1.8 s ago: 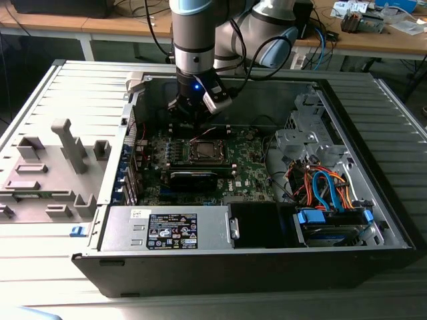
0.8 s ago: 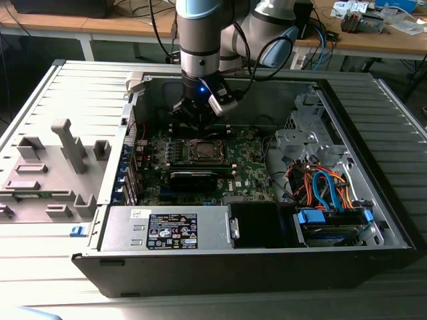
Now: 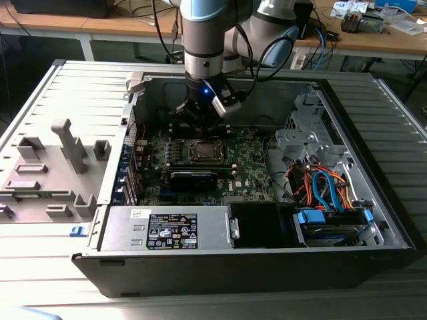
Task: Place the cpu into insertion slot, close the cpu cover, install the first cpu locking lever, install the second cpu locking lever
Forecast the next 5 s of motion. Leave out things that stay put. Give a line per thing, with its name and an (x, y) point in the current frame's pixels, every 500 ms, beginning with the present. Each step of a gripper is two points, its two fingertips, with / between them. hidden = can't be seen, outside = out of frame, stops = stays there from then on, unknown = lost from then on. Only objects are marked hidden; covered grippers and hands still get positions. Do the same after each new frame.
gripper: (205, 138)/(204, 138) (207, 139)/(207, 139) (209, 140)/(209, 140) (211, 140)/(211, 140) (213, 140)/(212, 140) stops

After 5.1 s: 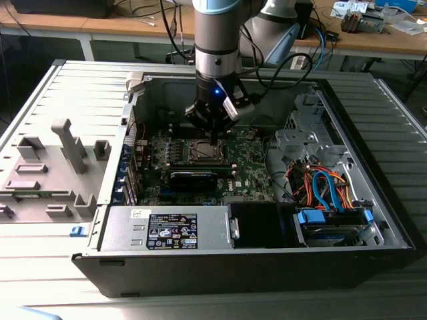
gripper: (214, 143)/(214, 143) (213, 146)/(213, 146) (213, 147)/(213, 147) (213, 147)/(213, 147) (213, 147)/(213, 147) (214, 148)/(214, 148) (215, 151)/(214, 151) (216, 154)/(216, 154) (215, 155)/(215, 155) (211, 157)/(211, 157) (210, 160)/(209, 160)

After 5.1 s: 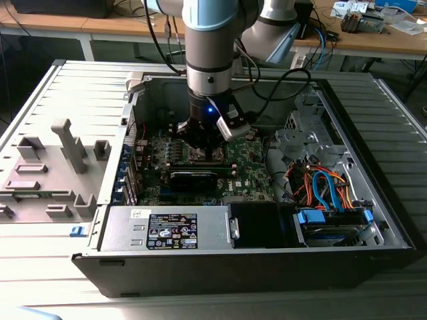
gripper: (209, 160)/(209, 160) (207, 156)/(206, 156) (204, 156)/(204, 156) (202, 157)/(202, 157) (198, 159)/(198, 159) (193, 159)/(193, 159) (192, 161)/(192, 161) (191, 162)/(191, 162) (190, 162)/(190, 162) stops

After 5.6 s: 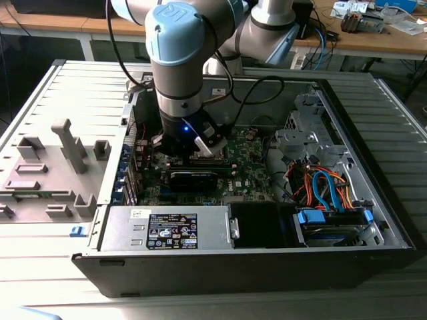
gripper: (187, 162)/(186, 162) (186, 161)/(186, 161) (186, 159)/(186, 159) (186, 159)/(186, 159) (186, 160)/(186, 160) (186, 160)/(186, 160) (188, 159)/(188, 159) (194, 159)/(194, 159) (199, 156)/(199, 156) (204, 152)/(203, 152) (206, 151)/(206, 151)

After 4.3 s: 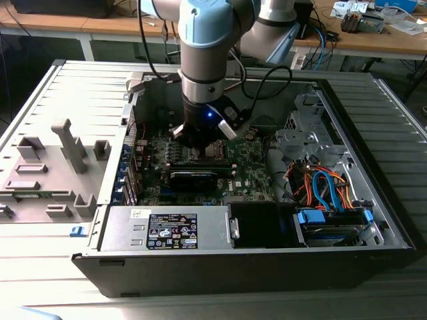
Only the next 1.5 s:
gripper: (201, 154)/(201, 154) (205, 151)/(205, 151) (206, 149)/(206, 149) (206, 146)/(206, 146)

